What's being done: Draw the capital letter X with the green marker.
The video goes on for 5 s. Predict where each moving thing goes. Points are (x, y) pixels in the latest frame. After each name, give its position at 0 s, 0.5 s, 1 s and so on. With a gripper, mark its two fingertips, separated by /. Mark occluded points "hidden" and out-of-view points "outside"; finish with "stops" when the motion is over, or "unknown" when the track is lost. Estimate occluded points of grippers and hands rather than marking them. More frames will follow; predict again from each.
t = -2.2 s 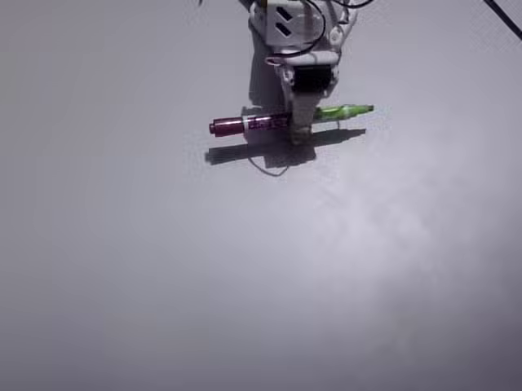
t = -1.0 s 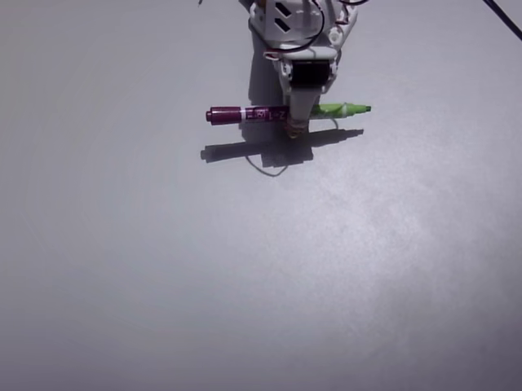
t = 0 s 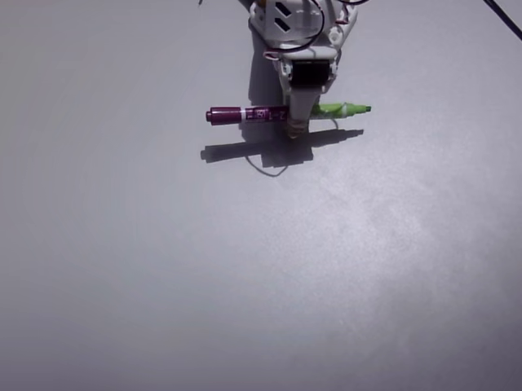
purple and green marker: (288, 113) (288, 113) (285, 109) (299, 94) (292, 93) (245, 119) (133, 185) (110, 190) (111, 214) (123, 216) (135, 218)
white robot gripper: (297, 137)/(296, 131) (297, 137)/(296, 131) (286, 134)/(288, 129) (305, 116)/(304, 117) (302, 115)/(294, 118) (255, 148)/(240, 147) (131, 222)/(119, 219) (96, 223)/(81, 218) (99, 244)/(85, 240) (116, 247)/(98, 243) (134, 249)/(111, 246)

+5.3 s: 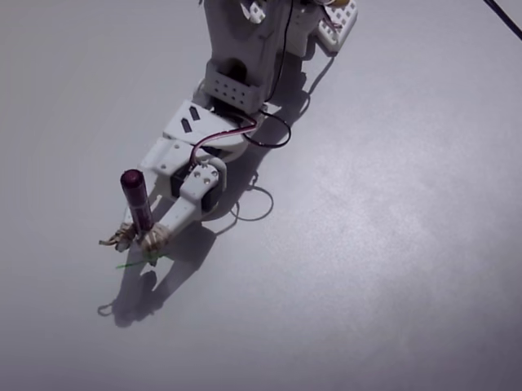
purple and green marker: (143, 219) (135, 241) (125, 234) (113, 209) (117, 210) (177, 227) (271, 168) (298, 135) (298, 115) stops
white robot gripper: (144, 251)/(119, 248) (137, 273)/(114, 273) (117, 265)/(105, 261) (104, 239)/(91, 235) (108, 242)/(96, 238) (186, 255)/(175, 255) (277, 192)/(277, 187) (306, 158)/(304, 156) (307, 135)/(305, 133) stops

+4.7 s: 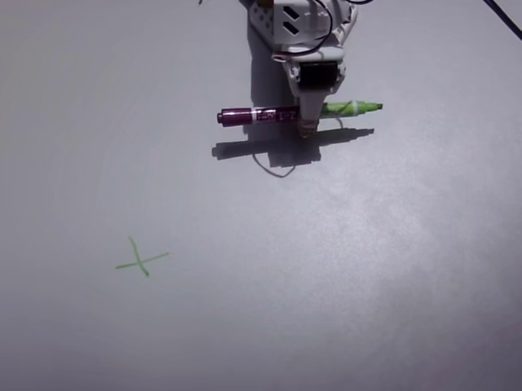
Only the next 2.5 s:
purple and green marker: (299, 112) (294, 112) (289, 111) (289, 109) (286, 109) (291, 109)
white robot gripper: (307, 136)/(305, 131) (302, 136)/(300, 131) (295, 135)/(294, 130) (291, 134)/(292, 129) (288, 134)/(289, 129) (294, 134)/(295, 129)

